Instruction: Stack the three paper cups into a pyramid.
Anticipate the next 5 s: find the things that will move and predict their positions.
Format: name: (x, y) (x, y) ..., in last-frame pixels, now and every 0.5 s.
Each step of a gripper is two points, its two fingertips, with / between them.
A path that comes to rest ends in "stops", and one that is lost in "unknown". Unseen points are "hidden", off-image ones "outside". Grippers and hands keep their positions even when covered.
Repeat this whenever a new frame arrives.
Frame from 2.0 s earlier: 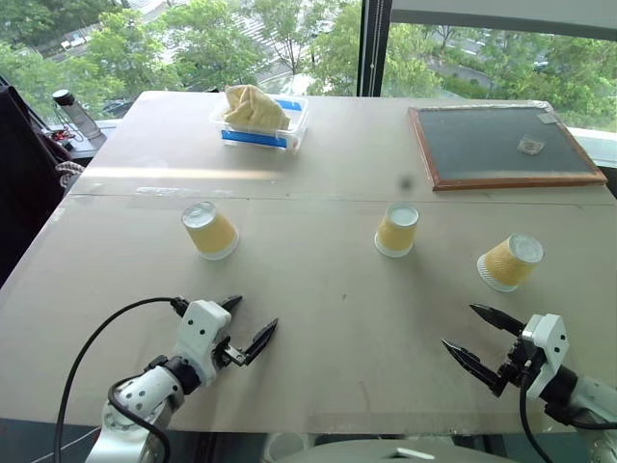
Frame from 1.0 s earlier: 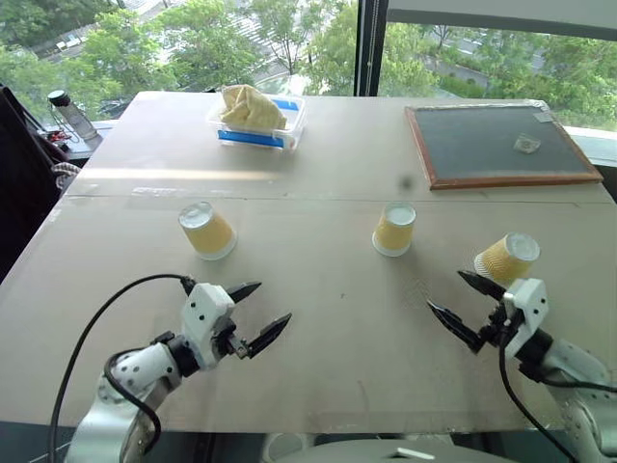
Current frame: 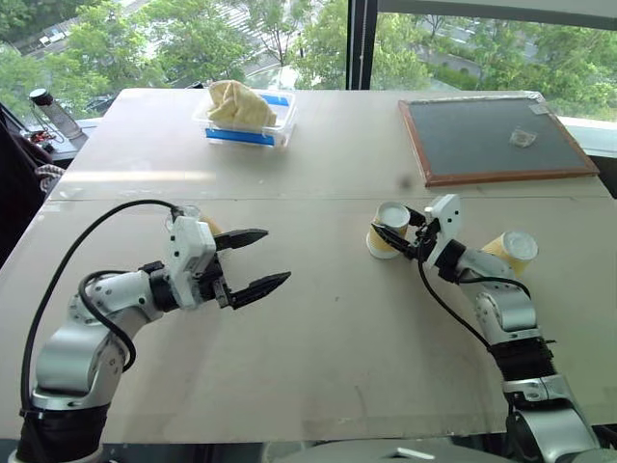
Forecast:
yellow paper cup: (388, 231) (334, 229) stops
yellow paper cup: (504, 259) (501, 258) (505, 259) (505, 259) (505, 259) (502, 260) (441, 240) (388, 231) (377, 231) stops
left gripper: (268, 232)/(291, 273) (236, 243)/(265, 276) (280, 224)/(303, 265) (337, 216)/(352, 262) (358, 214)/(370, 262) (365, 215)/(376, 264) (316, 234)/(336, 274) (279, 240)/(307, 274) (274, 238)/(303, 271) (214, 222)/(262, 239) (145, 210)/(204, 218)
right gripper: (395, 205)/(371, 223) (335, 199)/(311, 228) (401, 201)/(369, 236) (523, 214)/(473, 228) (526, 235)/(483, 240) (518, 242)/(489, 246) (457, 225)/(428, 231) (400, 216)/(375, 226) (390, 215)/(359, 236) (438, 254)/(410, 283) (432, 244)/(415, 292)

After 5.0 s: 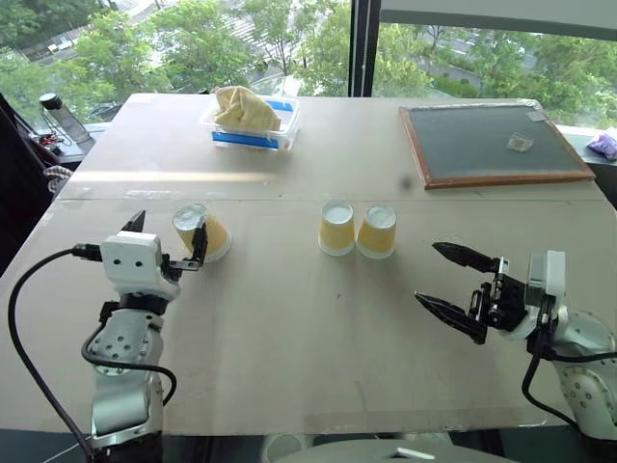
yellow paper cup: (202, 232) (214, 227) (211, 231) (211, 230) (245, 216) (325, 188) (360, 185) (363, 193) stops
left gripper: (145, 210)/(204, 218) (167, 206)/(217, 213) (175, 207)/(225, 212) (184, 211)/(229, 215) (225, 199)/(262, 206) (316, 166)/(342, 186) (356, 163)/(378, 187) (360, 171)/(381, 196) (347, 180)/(368, 205) (309, 208)/(333, 234) (272, 235)/(298, 263)
right gripper: (432, 244)/(415, 292) (432, 235)/(414, 284) (432, 236)/(414, 284) (432, 238)/(414, 287) (442, 239)/(420, 288) (465, 236)/(434, 279) (474, 236)/(439, 278) (471, 240)/(436, 282) (470, 244)/(436, 286) (473, 249)/(441, 290) (476, 255)/(446, 294)

